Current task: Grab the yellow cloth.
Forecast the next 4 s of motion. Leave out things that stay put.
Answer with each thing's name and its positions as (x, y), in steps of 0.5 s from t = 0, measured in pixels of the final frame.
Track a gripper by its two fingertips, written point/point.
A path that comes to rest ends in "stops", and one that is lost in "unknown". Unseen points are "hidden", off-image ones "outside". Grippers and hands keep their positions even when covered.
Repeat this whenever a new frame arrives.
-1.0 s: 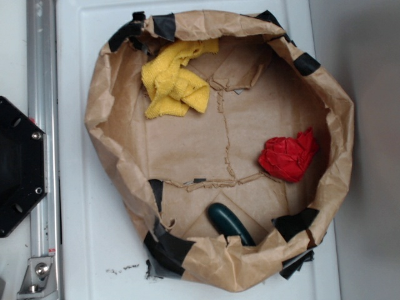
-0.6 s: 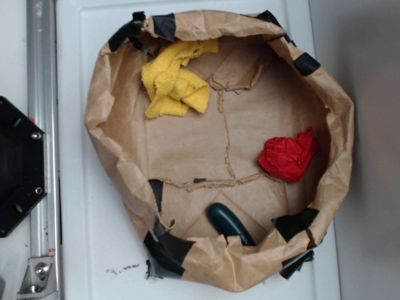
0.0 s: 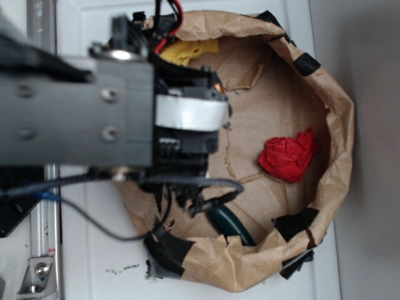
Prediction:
yellow cloth: (176, 80) (176, 79) (176, 75) (176, 71) (174, 69) (171, 68) (170, 70) (170, 73) (169, 74)
dark green toy cucumber: (232, 227) (232, 227) (232, 227) (232, 227) (232, 228) (235, 227) (243, 220) (252, 214) (257, 209)
black robot gripper: (170, 88)/(182, 164) (180, 77)/(184, 151) (180, 64)/(175, 134) (180, 51)/(166, 118) (171, 45)/(167, 114) (162, 43)/(169, 111) (164, 52)/(165, 105) (167, 62)/(162, 99) (169, 67)/(159, 96)

